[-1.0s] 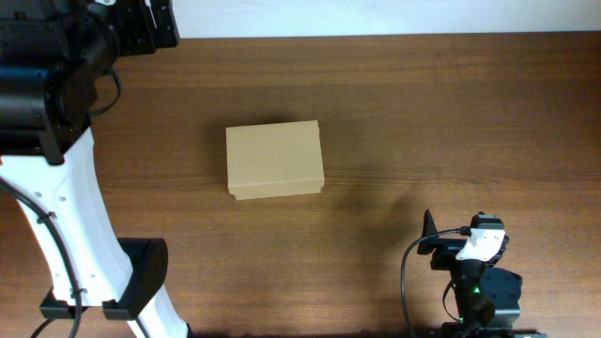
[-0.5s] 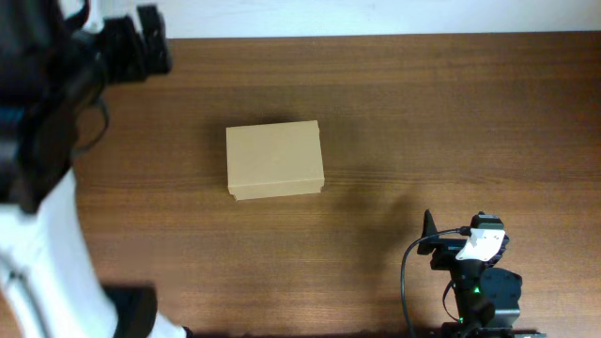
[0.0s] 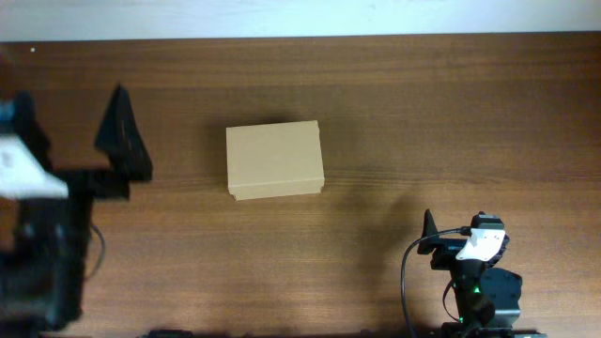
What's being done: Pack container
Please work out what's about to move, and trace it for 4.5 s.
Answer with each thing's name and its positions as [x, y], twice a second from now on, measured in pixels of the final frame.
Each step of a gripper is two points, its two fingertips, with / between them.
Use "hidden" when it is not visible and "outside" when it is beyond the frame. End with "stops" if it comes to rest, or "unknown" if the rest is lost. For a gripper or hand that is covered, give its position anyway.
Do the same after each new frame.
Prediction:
robot's left gripper: [36, 97]/[123, 90] [102, 184]/[168, 180] [141, 207]/[195, 203] [154, 215]/[204, 211] stops

